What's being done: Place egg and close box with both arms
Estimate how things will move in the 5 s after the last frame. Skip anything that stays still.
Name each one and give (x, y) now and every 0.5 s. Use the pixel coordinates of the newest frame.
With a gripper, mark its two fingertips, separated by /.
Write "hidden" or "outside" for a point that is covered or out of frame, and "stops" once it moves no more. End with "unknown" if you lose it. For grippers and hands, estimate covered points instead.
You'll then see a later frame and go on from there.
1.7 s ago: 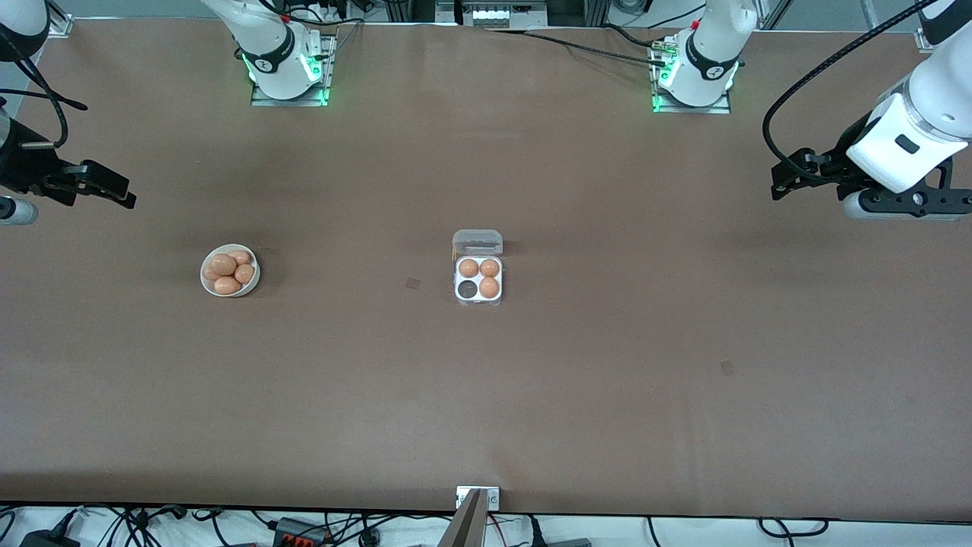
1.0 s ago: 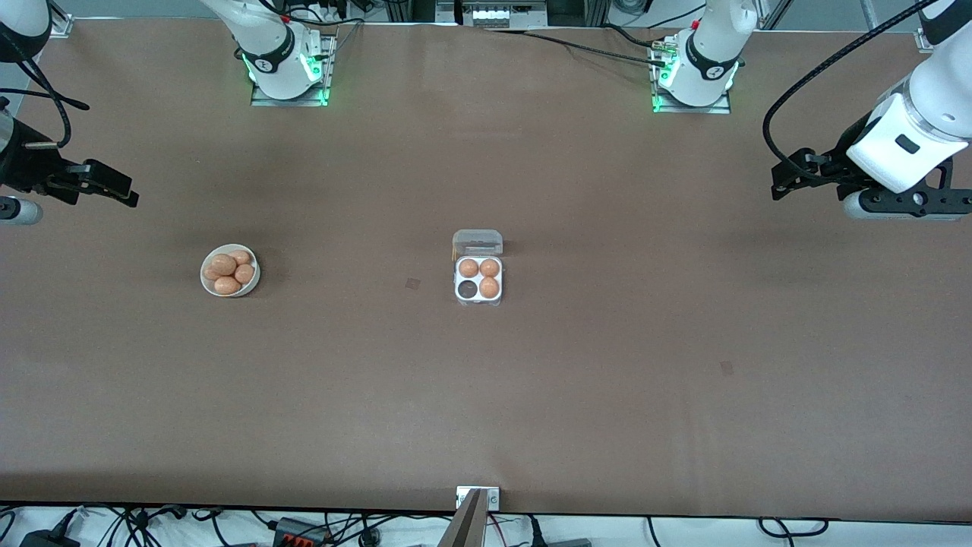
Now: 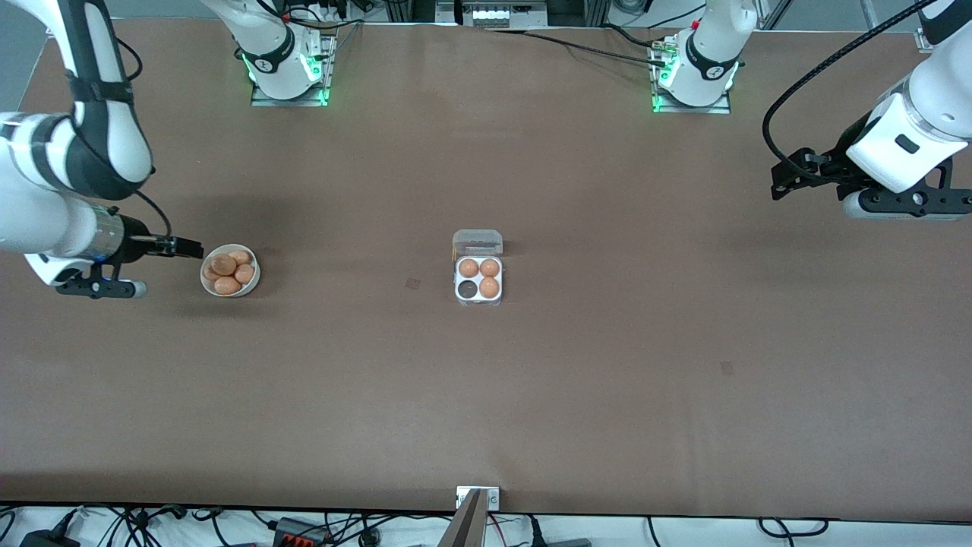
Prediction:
brown egg: (223, 266) (223, 266) (223, 266) (223, 266) (223, 266) (223, 266) (220, 269) (257, 275) (363, 284) (447, 290) (454, 290)
robot's right gripper: (154, 249)/(198, 252) (185, 262)/(225, 265) (195, 261)/(234, 264) (196, 264)/(234, 266) (207, 263)/(235, 265) (212, 265)/(231, 266) (207, 269)/(227, 270) (261, 276)/(285, 277) (375, 284)/(397, 288) (439, 287)/(460, 292) (452, 279)/(472, 282)

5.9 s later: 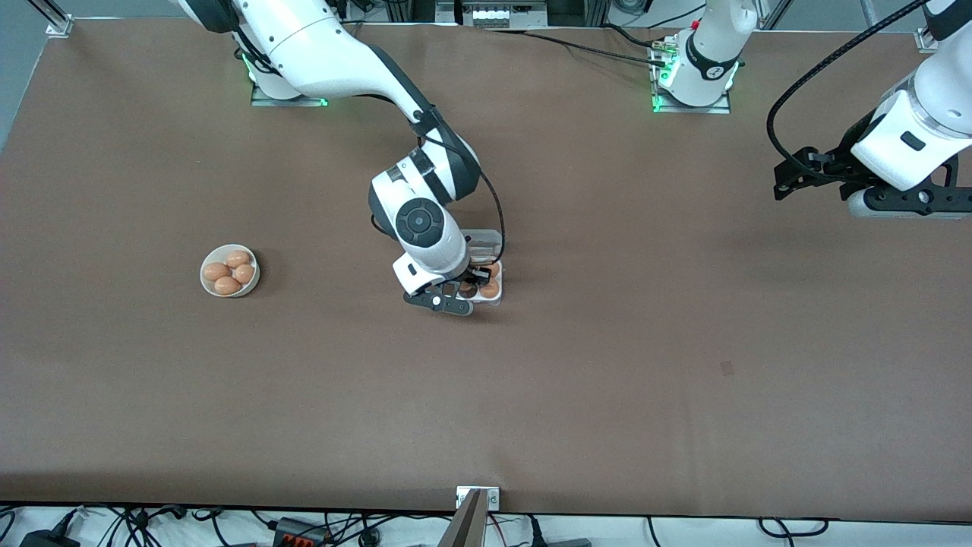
robot's left gripper: (778, 194)/(839, 195) (778, 194)/(839, 195) (778, 194)/(839, 195) (778, 194)/(839, 195) (776, 196)/(837, 196) (773, 194)/(834, 194) (767, 193)/(805, 194) (720, 178)/(721, 179) (621, 178)/(622, 178) (539, 191)/(539, 191) (497, 199)/(497, 199)
robot's right gripper: (452, 279)/(472, 283) (455, 280)/(475, 284) (447, 281)/(480, 286) (420, 286)/(459, 293) (326, 268)/(378, 278) (156, 255)/(214, 258) (59, 195)/(120, 195) (65, 173)/(124, 174) (76, 180)/(133, 181) stops

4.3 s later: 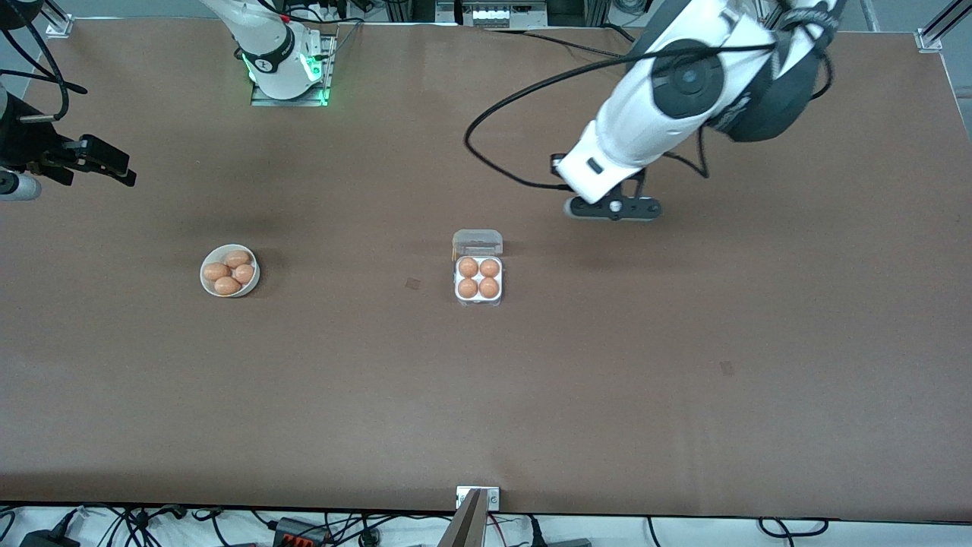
robot's left gripper: (575, 180)/(576, 180) (511, 196)/(512, 196) (487, 203)/(487, 203) (479, 215)/(479, 215) (477, 221)/(477, 221) (478, 229)/(478, 229) (479, 243)/(479, 243) (481, 266)/(481, 266) (480, 283)/(480, 283) stops

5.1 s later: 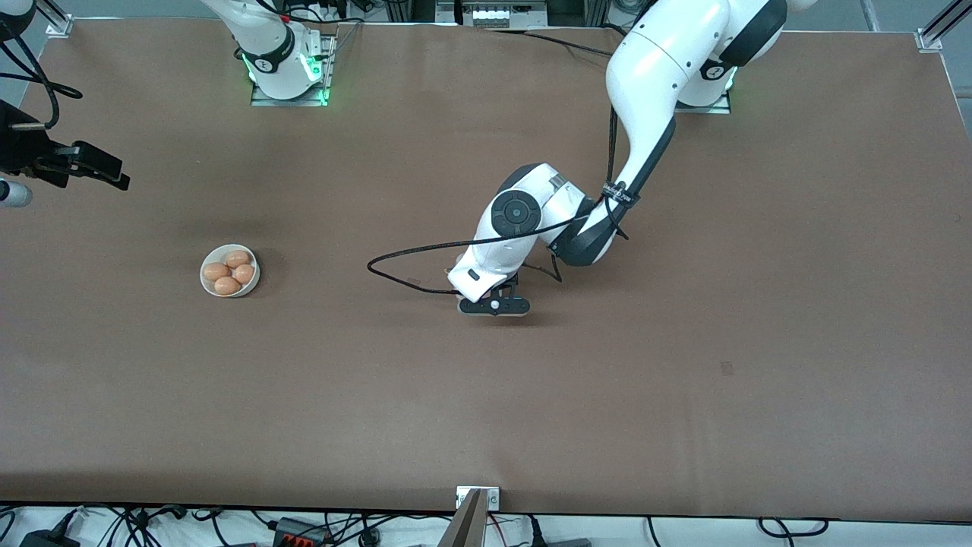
robot's left gripper: (478, 289)/(479, 289) (477, 291)/(477, 291) (487, 297)/(487, 297) (499, 297)/(499, 297) (512, 290)/(513, 290) (553, 289)/(555, 289) (588, 281)/(604, 281) (627, 257)/(681, 255) (694, 227)/(755, 226) (749, 195)/(811, 187) (748, 188)/(808, 186)

